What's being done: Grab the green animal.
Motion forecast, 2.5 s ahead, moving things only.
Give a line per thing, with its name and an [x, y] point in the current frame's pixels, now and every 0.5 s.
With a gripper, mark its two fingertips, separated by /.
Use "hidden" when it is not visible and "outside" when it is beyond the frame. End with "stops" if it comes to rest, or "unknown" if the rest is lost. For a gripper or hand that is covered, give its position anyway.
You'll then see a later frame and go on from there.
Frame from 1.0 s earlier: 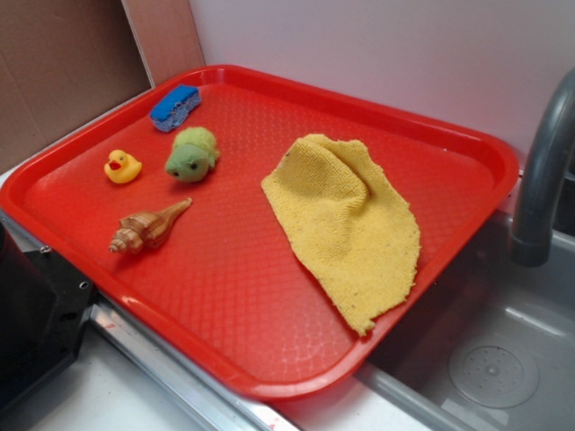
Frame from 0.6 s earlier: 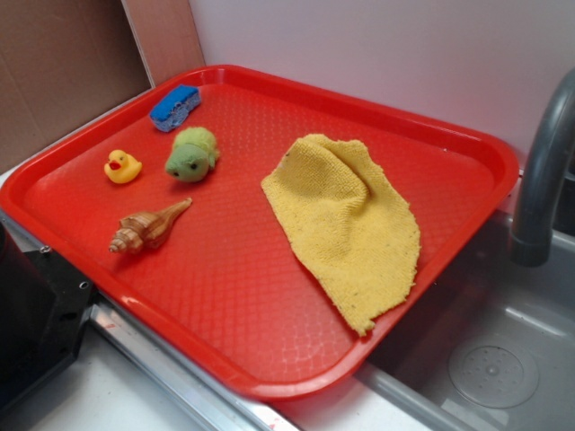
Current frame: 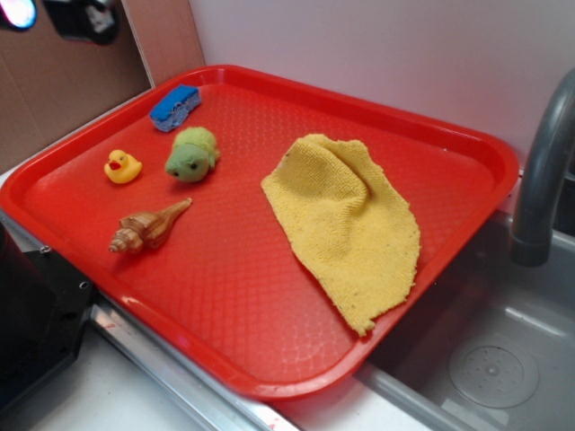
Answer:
green plush turtle: [192, 154] [192, 154] [192, 154] [183, 149] [168, 140] [154, 95]
robot's right gripper: [40, 37]/[108, 47] [106, 91]/[176, 88] [157, 142]/[220, 138] [172, 166]/[231, 164] [166, 151]/[206, 154] [167, 107]/[197, 123]

